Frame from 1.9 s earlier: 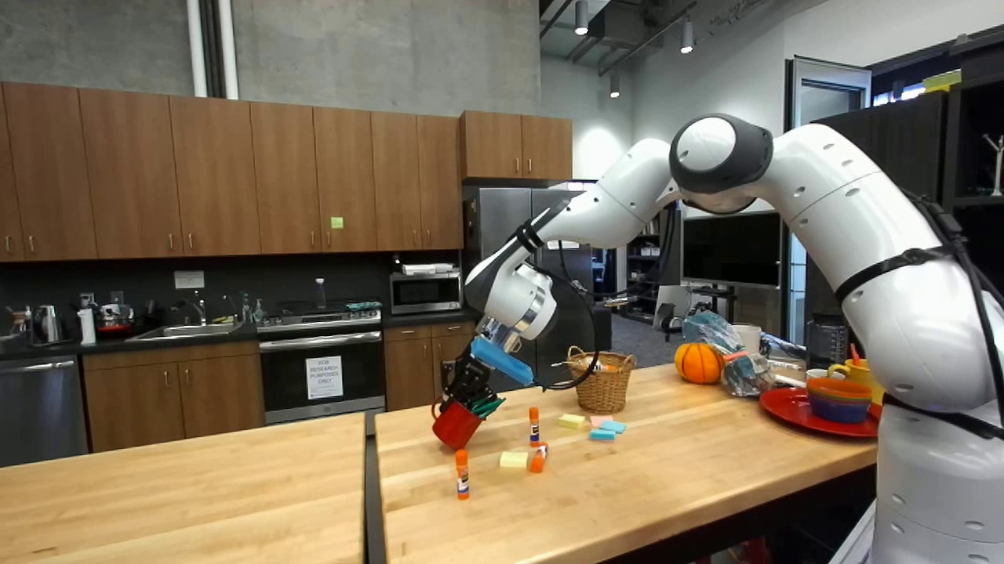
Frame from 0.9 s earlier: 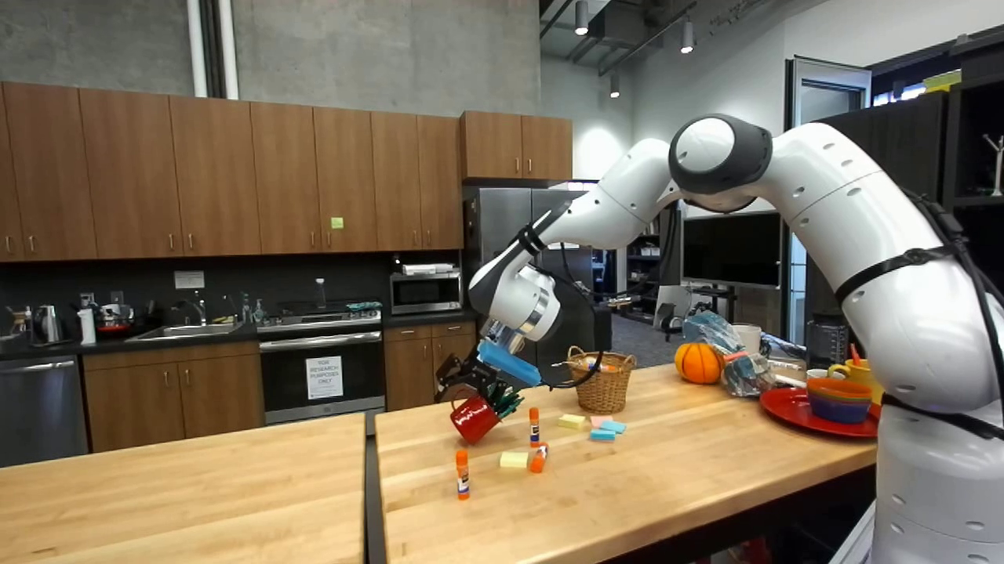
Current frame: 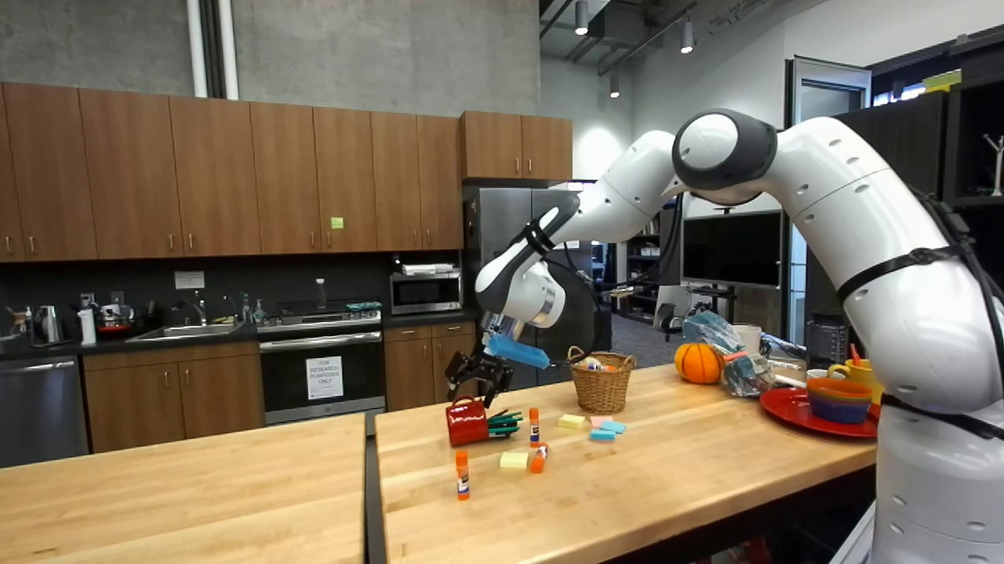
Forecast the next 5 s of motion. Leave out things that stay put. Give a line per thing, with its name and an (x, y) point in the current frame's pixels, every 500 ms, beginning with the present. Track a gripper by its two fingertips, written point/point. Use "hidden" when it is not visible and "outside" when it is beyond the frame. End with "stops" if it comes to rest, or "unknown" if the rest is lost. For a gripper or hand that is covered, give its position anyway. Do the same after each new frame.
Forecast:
green pen: (486, 421) (486, 421) (486, 421) (486, 421) (486, 421) (486, 421) (486, 421) (483, 416) (488, 408) (497, 400) (518, 398)
black pen: (488, 418) (488, 418) (488, 418) (488, 418) (488, 418) (488, 418) (488, 418) (485, 414) (490, 408) (498, 402) (517, 400)
black pen: (488, 425) (488, 425) (488, 425) (488, 425) (488, 425) (488, 425) (488, 423) (486, 419) (491, 412) (500, 404) (519, 401)
gripper: (484, 407)/(451, 400) (485, 401)/(451, 399) (490, 402)/(457, 406) (498, 391)/(478, 399) (502, 400)/(499, 414) (495, 413)/(501, 431) (492, 421)/(500, 439) (492, 427)/(495, 435) (499, 423)/(501, 428) (522, 403)/(524, 408) (544, 399)/(546, 404)

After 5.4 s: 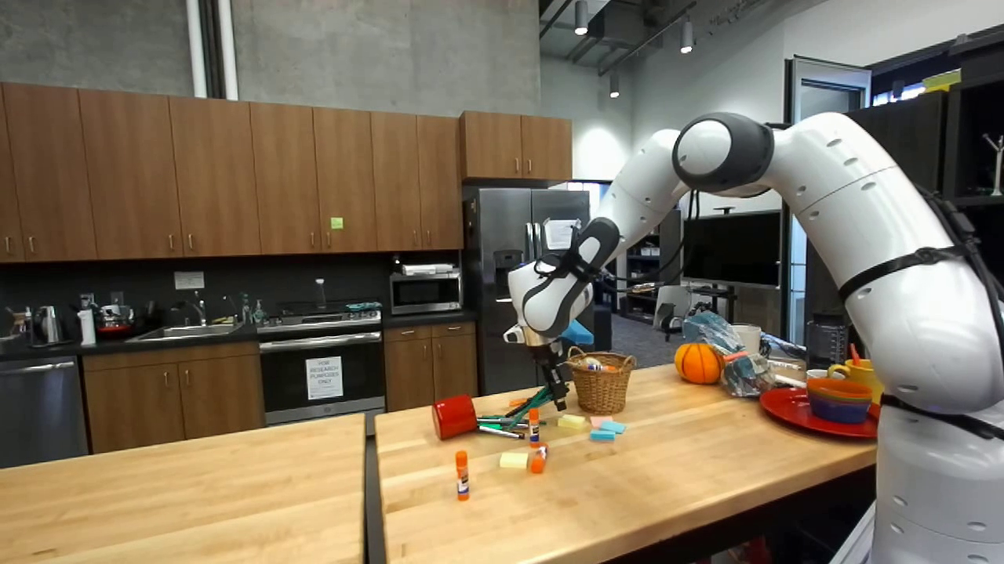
orange-capped glue stick: (533, 426) (533, 426) (533, 426) (532, 429) (530, 451) (551, 454) (562, 454) (559, 454) (551, 453) (541, 452) (538, 452)
orange-capped glue stick: (538, 457) (538, 457) (538, 457) (538, 458) (540, 459) (561, 461) (580, 463) (592, 464) (599, 464) (593, 464) (577, 463)
green pen: (532, 404) (540, 422) (547, 437) stops
black pen: (533, 407) (545, 412) (555, 415) stops
gripper: (560, 403)/(563, 408) (565, 391)/(572, 404) (551, 385)/(557, 403) (537, 395)/(539, 412) (534, 390)/(535, 407) (532, 395)/(531, 412) (562, 398)/(559, 417) (599, 410)/(598, 429) (618, 441)/(614, 456) (608, 457)/(606, 461) (593, 460)/(593, 460)

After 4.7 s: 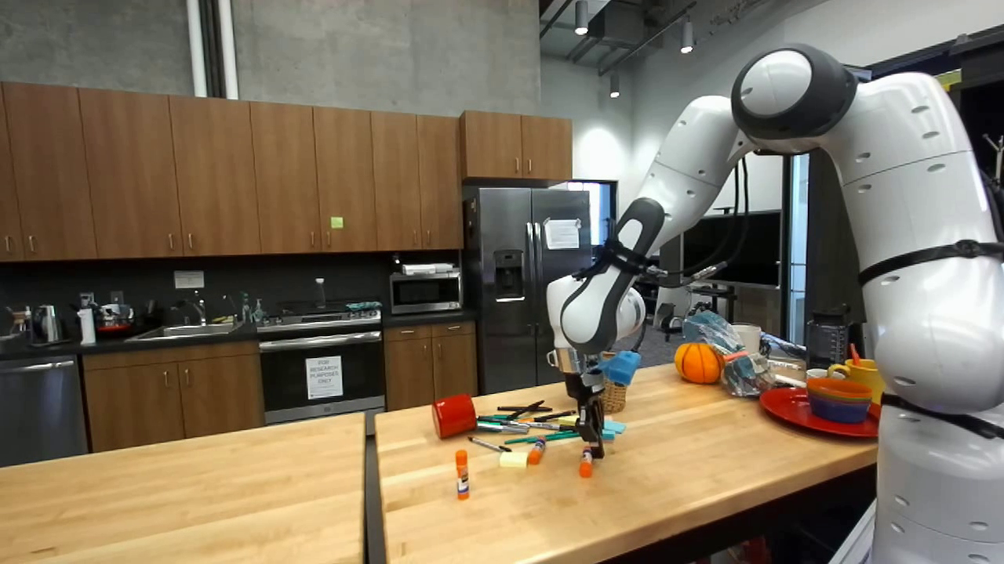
orange-capped glue stick: (587, 464) (568, 462) (547, 459) stops
gripper: (599, 457)/(599, 457) (587, 465)/(587, 465) (566, 465)/(566, 465) (553, 452)/(553, 452) (550, 448)/(549, 448) (551, 436)/(551, 436) (567, 412)/(557, 420) (593, 386)/(568, 400) (611, 372)/(581, 385) (610, 359)/(580, 369) (601, 354)/(573, 364)

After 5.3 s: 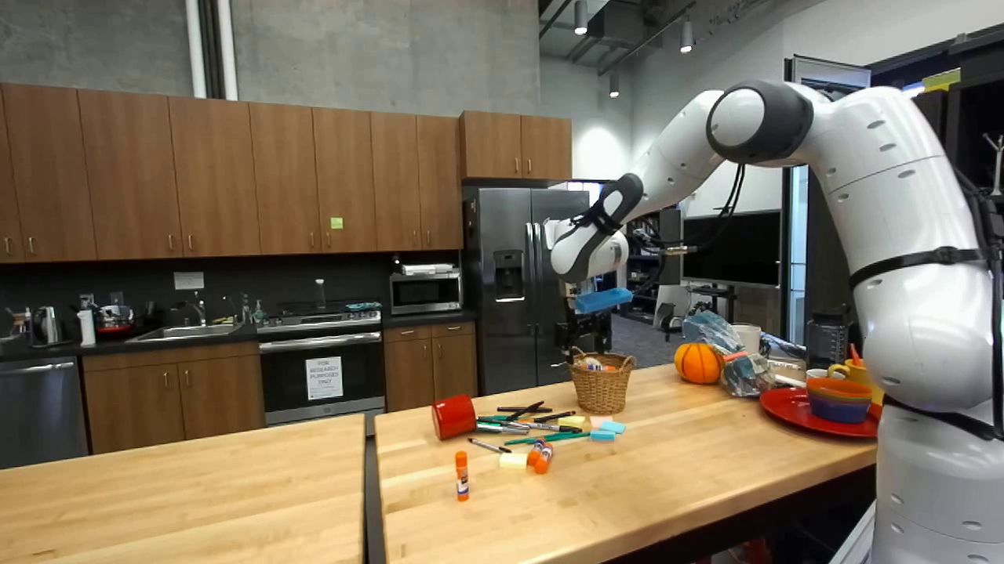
small yellow eraser: hidden hidden hidden (584, 352) (568, 347) (551, 373) (541, 409) stops
gripper: (601, 354)/(573, 363) (612, 352)/(583, 360) (608, 366)/(592, 370) (598, 359)/(582, 363) (575, 341)/(559, 344) (562, 348)/(547, 352) (571, 347)/(545, 353) (591, 344)/(564, 353) (600, 344)/(573, 355) (601, 345)/(573, 358) (608, 351)/(580, 365)

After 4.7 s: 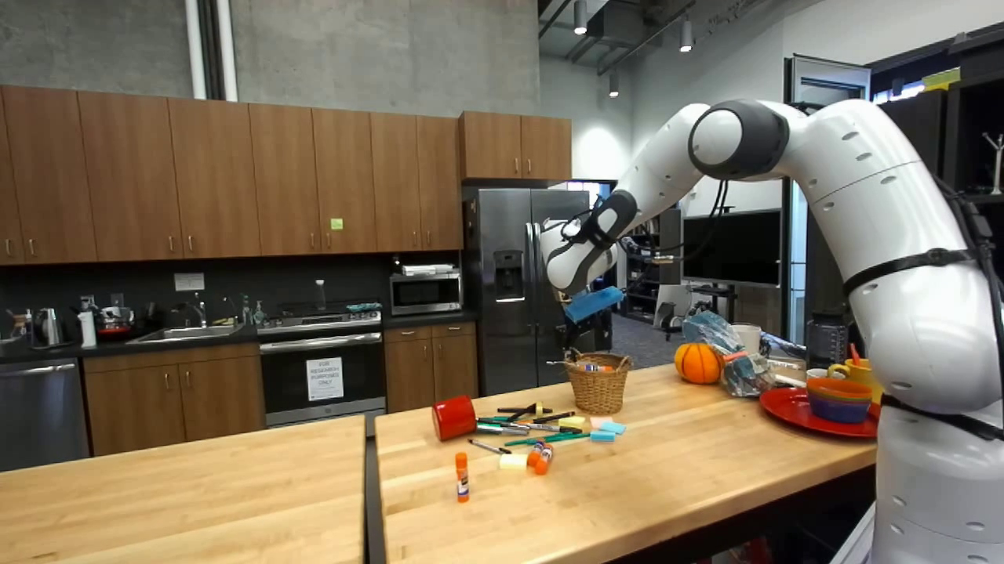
small clear plastic bag: hidden hidden hidden (596, 368) (596, 368) (596, 368) (596, 368) (596, 368) (596, 370) (589, 364) (566, 339)
gripper: (604, 345)/(576, 359) (610, 354)/(581, 368) (608, 359)/(588, 369) (597, 362)/(594, 363) (591, 358)/(589, 359) (596, 353)/(577, 359) (601, 348)/(571, 359) (602, 354)/(578, 363) (594, 360)/(588, 363) (580, 347)/(580, 347) (563, 318)/(563, 318)

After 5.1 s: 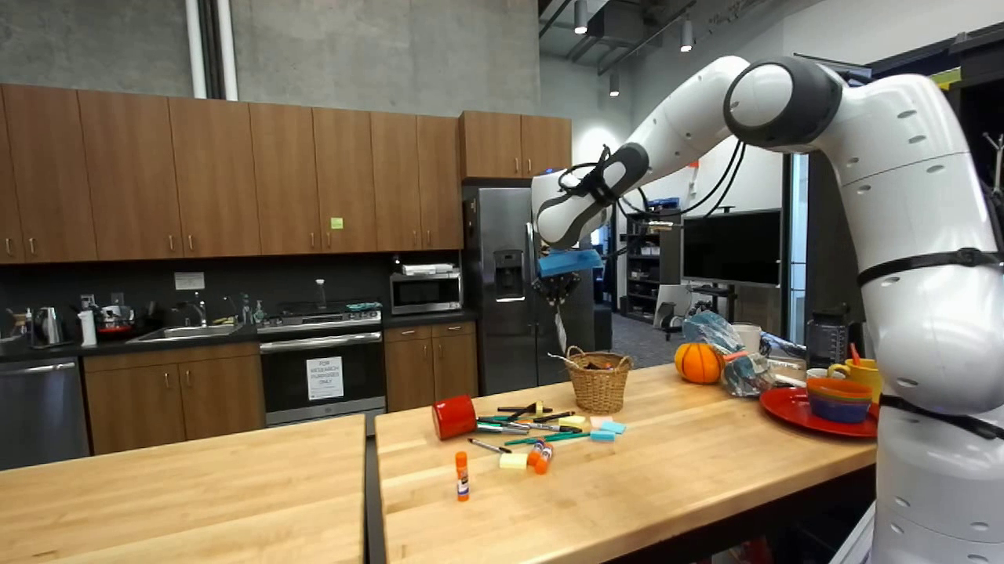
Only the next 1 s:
small clear plastic bag: (560, 332) (543, 313) (515, 434)
gripper: (558, 312)/(558, 312) (541, 286)/(539, 286) (551, 265)/(534, 263)

